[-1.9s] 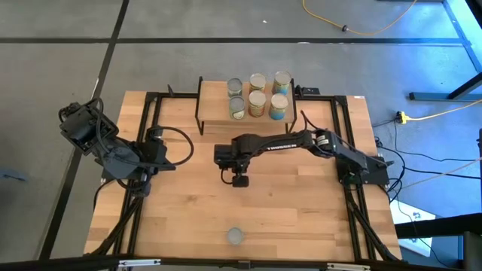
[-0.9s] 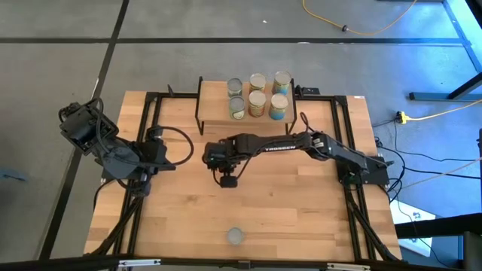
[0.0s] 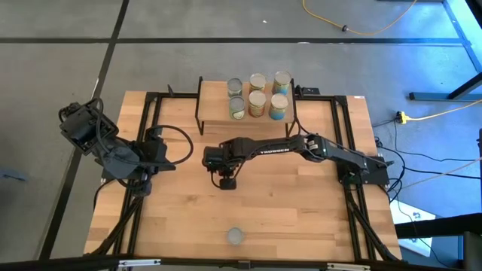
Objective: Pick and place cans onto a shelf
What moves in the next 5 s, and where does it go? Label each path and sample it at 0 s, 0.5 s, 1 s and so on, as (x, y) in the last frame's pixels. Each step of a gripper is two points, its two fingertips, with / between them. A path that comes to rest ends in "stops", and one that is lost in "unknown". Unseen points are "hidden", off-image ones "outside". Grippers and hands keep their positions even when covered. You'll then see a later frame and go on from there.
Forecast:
robot's left gripper: (175, 169)/(175, 169) (174, 170)/(174, 170) (175, 169)/(174, 172) (182, 174)/(181, 178) (216, 204)/(215, 208) (235, 221)/(235, 225) (235, 224)/(235, 228) (237, 227)/(237, 231) (235, 227)/(235, 231) (233, 224)/(233, 228) (233, 230)/(233, 233)
robot's right gripper: (222, 172)/(222, 170) (215, 171)/(215, 169) (220, 172)/(220, 169) (241, 167)/(240, 164) (275, 143)/(275, 139) (295, 136)/(295, 133) stops

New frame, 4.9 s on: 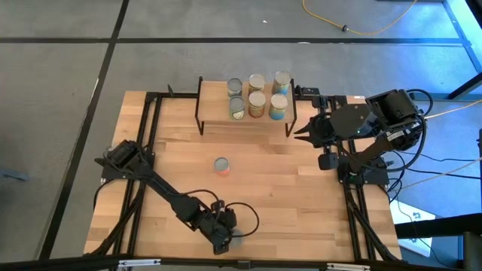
orange striped can: (235, 236) (235, 238) hidden hidden hidden hidden (212, 74) (213, 79) (214, 84) (214, 88) (214, 88)
robot's left gripper: (233, 230)/(233, 233) (233, 231)/(233, 231) (238, 221)/(238, 221) (227, 173)/(227, 173) (222, 113)/(222, 113) (206, 71)/(206, 71) (209, 64)/(209, 64) (213, 76)/(213, 76) (213, 80)/(213, 81) (211, 78)/(212, 80) (217, 92)/(218, 93)

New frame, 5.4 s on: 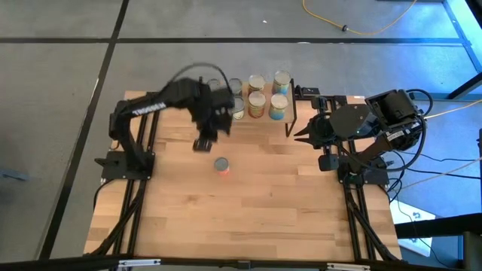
red-labeled can: (221, 166) (221, 166) hidden hidden hidden hidden hidden (213, 111) stops
robot's left gripper: (217, 139)/(216, 141) (226, 163)/(226, 166) (223, 171)/(223, 173) (222, 172)/(222, 174) (220, 171)/(219, 173) (222, 176)/(222, 176) (217, 143)/(217, 143) (214, 112)/(214, 112) stops
robot's right gripper: (295, 139)/(295, 136) (295, 140)/(295, 136) (295, 140)/(295, 136) (295, 140)/(295, 136) (295, 140)/(295, 136) (295, 140)/(295, 136) (295, 140)/(295, 136) (295, 136)/(295, 133) (295, 128)/(295, 125) stops

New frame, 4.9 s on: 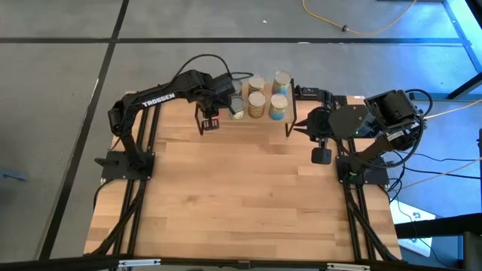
robot's left gripper: (214, 110)/(214, 113) (213, 102)/(214, 105) (210, 96)/(210, 96) (167, 92)/(167, 92) (120, 96)/(120, 96) (122, 112)/(122, 112) (152, 129)/(152, 129) (173, 136)/(173, 136) (185, 141)/(185, 141) (190, 150)/(190, 150) (189, 154)/(189, 154)
robot's right gripper: (295, 129)/(295, 125) (295, 129)/(295, 126) (301, 118)/(301, 118) (334, 112)/(334, 112) (345, 117)/(345, 117) (330, 125)/(330, 125) (326, 130)/(326, 130) (326, 136)/(326, 136) (324, 143)/(324, 143) (310, 155)/(310, 155) (304, 163)/(304, 163)

